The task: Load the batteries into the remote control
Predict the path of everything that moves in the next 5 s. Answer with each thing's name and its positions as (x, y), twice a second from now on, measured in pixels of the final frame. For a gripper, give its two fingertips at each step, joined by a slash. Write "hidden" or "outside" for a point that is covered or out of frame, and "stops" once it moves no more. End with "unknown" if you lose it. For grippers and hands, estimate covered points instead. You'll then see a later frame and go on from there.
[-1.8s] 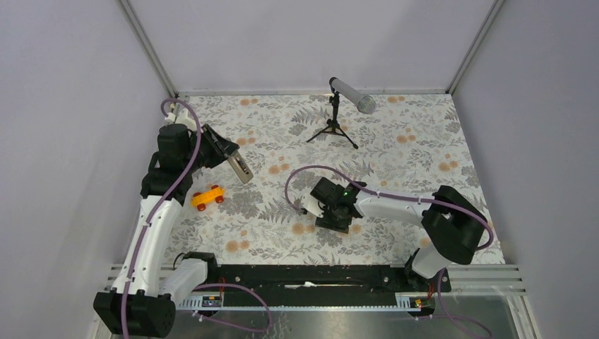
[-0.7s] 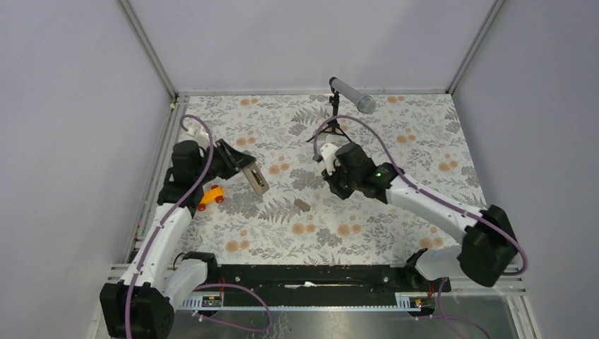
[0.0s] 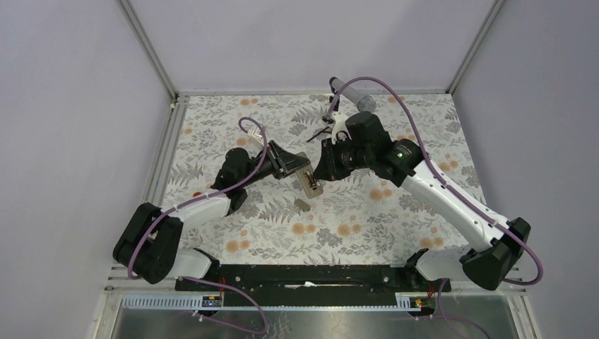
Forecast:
beige remote control: (307, 175) (316, 178) (318, 176) (318, 176) (318, 176) (318, 170) (314, 154) stops
small dark battery: (315, 181) (320, 184) (322, 184) (323, 184) (323, 184) (322, 175) (317, 157) (316, 153) (316, 153) hidden hidden
robot's left gripper: (308, 162)/(309, 160) (316, 164)/(317, 162) (318, 163)/(319, 160) (319, 164)/(320, 161) (319, 164)/(320, 161) (319, 158)/(319, 155) (316, 140)/(314, 136) stops
robot's right gripper: (314, 176)/(316, 175) (317, 179)/(319, 178) (320, 181)/(322, 181) (317, 179)/(322, 178) (316, 178)/(322, 177) (320, 170)/(342, 168) (314, 157)/(331, 164) (315, 153)/(326, 162) (315, 153)/(323, 159) (312, 155)/(317, 160) (309, 154)/(318, 166)

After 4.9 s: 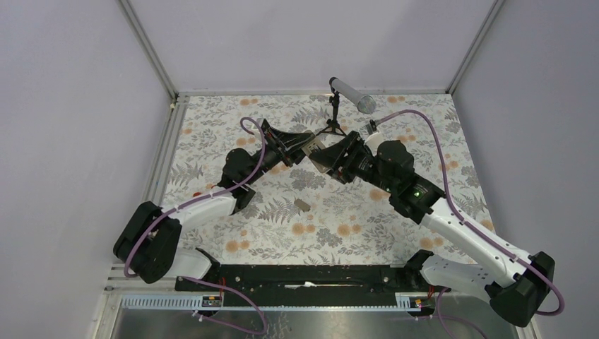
beige remote control: (314, 152) (314, 158) (315, 163) (315, 164) (309, 168) (307, 172) (301, 173) (272, 165) (247, 167) (239, 168) (238, 168)
small dark battery: hidden (318, 164) (317, 169) (317, 170) (311, 175) (309, 178) (302, 178) (275, 170) (251, 172) (243, 173) (242, 174)
robot's left gripper: (316, 138)/(314, 134) (315, 143)/(314, 140) (318, 148)/(317, 146) (318, 149)/(317, 146) (314, 154)/(315, 153) (313, 159)/(314, 158) (310, 160)/(312, 159) (270, 148)/(273, 146) (243, 151)/(247, 150) (235, 154)/(239, 151) (234, 154)/(237, 151)
robot's right gripper: (310, 154)/(317, 164) (311, 156)/(321, 165) (313, 167)/(318, 170) (311, 166)/(320, 171) (310, 176)/(320, 176) (309, 181)/(315, 179) (305, 183)/(319, 179) (306, 186)/(322, 181) (304, 211)/(318, 202) (302, 215)/(314, 203) (304, 213)/(310, 206)

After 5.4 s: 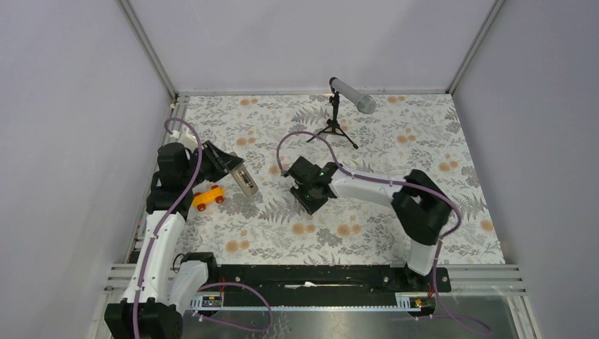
beige remote control: (241, 174) (264, 179) (281, 176) (282, 174) (282, 174) (283, 175) (283, 175) (283, 175) (284, 176) (285, 174) (282, 168)
small grey battery cover: hidden (296, 187) (291, 183) (288, 181) (288, 181) (287, 182) (286, 183) (286, 183) hidden hidden (284, 171)
small dark battery: (245, 179) (268, 184) (285, 182) (285, 180) hidden hidden hidden hidden hidden hidden hidden
robot's left gripper: (238, 161)/(241, 159) (264, 168)/(267, 167) (278, 161)/(281, 160) (279, 160)/(282, 159) (280, 160)/(284, 159) (282, 161)/(285, 160) (282, 161)/(285, 160) (282, 161)/(285, 160) (284, 163)/(286, 161) (281, 160)/(283, 158) (277, 154)/(278, 151)
robot's right gripper: (309, 211)/(314, 207) (301, 198)/(305, 193) (293, 189)/(298, 184) (292, 190)/(297, 186) (291, 188)/(297, 184) (291, 189)/(297, 185) (291, 189)/(296, 185) (290, 188)/(296, 184) (290, 191)/(298, 185) (283, 188)/(299, 178) (280, 181)/(305, 171)

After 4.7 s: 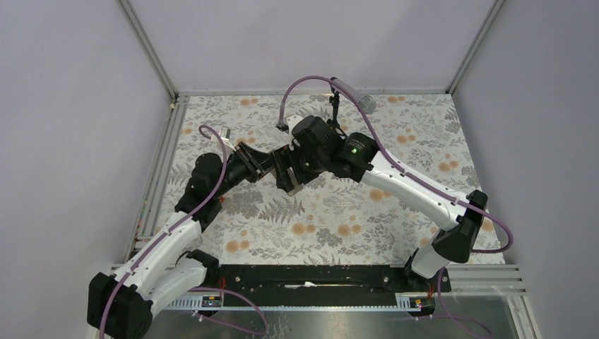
beige remote control: (285, 173) (279, 164) (278, 156) (277, 155) (274, 155) (275, 156) (275, 157) (276, 156) (276, 157) (279, 164) (278, 165)
robot's left gripper: (280, 159)/(282, 156) (275, 150)/(276, 147) (274, 141)/(273, 138) (273, 142)/(271, 138) (271, 141)/(269, 138) (271, 143)/(270, 139) (272, 143)/(271, 140) (273, 143)/(272, 140) (273, 143)/(273, 140) (276, 149)/(276, 146) (277, 150)/(277, 148)
robot's right gripper: (278, 185)/(299, 173) (289, 171)/(315, 166) (289, 167)/(305, 174) (287, 159)/(298, 167) (282, 159)/(289, 165) (282, 163)/(289, 167) (279, 162)/(290, 167) (280, 161)/(287, 164) (277, 161)/(286, 165) (283, 159)/(298, 163) (284, 172)/(293, 172)

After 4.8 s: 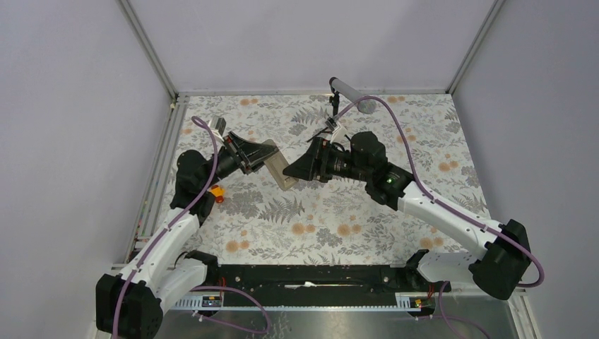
beige remote control: (279, 165) (277, 167) (276, 166) (274, 166) (272, 164) (269, 162) stops
small grey battery cover: (284, 172) (282, 174) (280, 173) (279, 173) (277, 172) (275, 168) stops
robot's left gripper: (277, 149)/(277, 147) (276, 151)/(276, 149) (276, 150)/(276, 149) (274, 149)/(274, 148) (270, 149)/(269, 147) stops
robot's right gripper: (284, 171)/(295, 172) (282, 174)/(289, 175) (280, 175)/(284, 175) (279, 174)/(284, 176) (283, 175)/(289, 178) (279, 170)/(287, 175) (275, 166)/(279, 169) (274, 163)/(286, 170) (292, 163)/(299, 169) (284, 166)/(288, 172) (280, 168)/(283, 172)

